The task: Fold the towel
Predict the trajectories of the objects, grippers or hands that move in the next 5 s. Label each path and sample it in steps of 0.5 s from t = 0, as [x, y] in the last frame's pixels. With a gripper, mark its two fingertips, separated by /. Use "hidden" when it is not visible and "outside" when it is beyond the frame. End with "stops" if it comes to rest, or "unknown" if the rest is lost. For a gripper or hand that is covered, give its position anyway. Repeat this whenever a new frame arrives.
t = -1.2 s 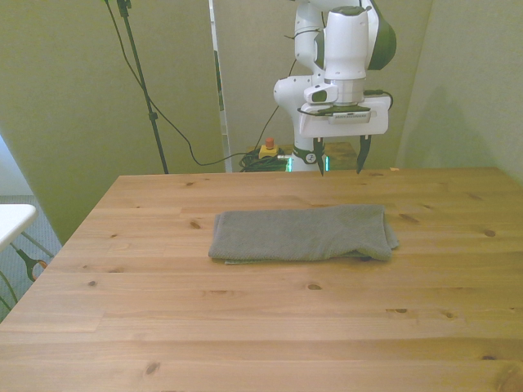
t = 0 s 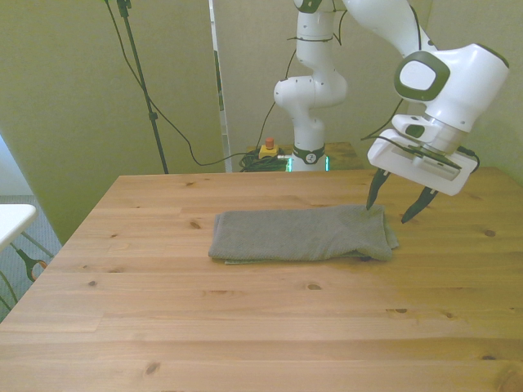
gray towel: [302, 234] [302, 234] [302, 234] [302, 234] [299, 234] [295, 233] [291, 232] [281, 230] [272, 228] [262, 226] [252, 225]
gripper: [370, 206]/[402, 218] [372, 219]/[403, 232] [355, 218]/[385, 233] [350, 218]/[379, 233] [349, 220]/[372, 232] [351, 224]/[363, 230] [355, 221]/[356, 221] [343, 193]/[343, 193] [309, 177]/[309, 177] [263, 166]/[263, 166] [238, 186]/[238, 186]

